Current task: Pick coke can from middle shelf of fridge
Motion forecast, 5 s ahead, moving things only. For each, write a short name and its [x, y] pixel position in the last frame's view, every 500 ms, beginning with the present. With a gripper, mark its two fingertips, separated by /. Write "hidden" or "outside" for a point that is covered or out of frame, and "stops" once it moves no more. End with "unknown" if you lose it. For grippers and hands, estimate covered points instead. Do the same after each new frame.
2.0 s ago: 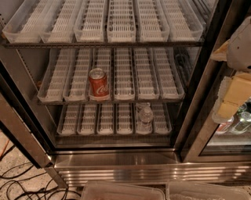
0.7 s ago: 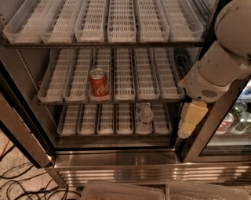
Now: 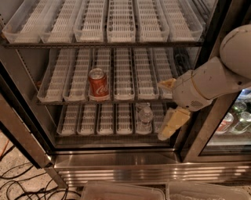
robot gripper with yellow fingers: [161, 138]/[158, 84] [153, 139]/[152, 82] [148, 138]/[150, 82] [143, 137]/[150, 81] [127, 141]/[146, 86] [110, 137]/[137, 86] [99, 127]/[133, 83] [96, 126]/[134, 86] [95, 121]/[136, 87] [93, 121]/[135, 87] [89, 122]/[133, 90]

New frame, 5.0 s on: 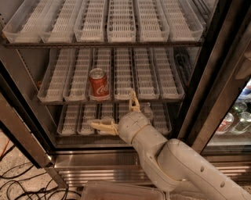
robot gripper with yellow fingers: [89, 122]/[133, 90] [92, 116]/[130, 92] [95, 112]/[126, 93] [96, 110]/[124, 93] [97, 108]/[122, 92] [96, 105]/[119, 90] [94, 101]/[115, 86] [92, 97]/[112, 82] [90, 94]/[111, 79] [90, 92]/[110, 78] [87, 90]/[108, 76]

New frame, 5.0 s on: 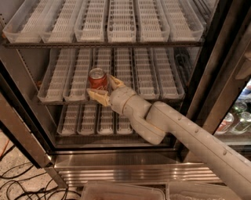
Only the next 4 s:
red Coca-Cola can: [98, 83] [100, 82] [99, 81] [97, 80] [95, 79] [91, 80] [91, 83] [97, 92] [107, 102]
robot gripper with yellow fingers: [87, 90]/[108, 76] [89, 88]/[107, 76] [88, 87]/[106, 75] [86, 87]/[104, 74] [85, 87]/[102, 72] [81, 89]/[97, 72] [80, 93]/[97, 75] [86, 103]/[104, 84] [96, 112]/[115, 95]

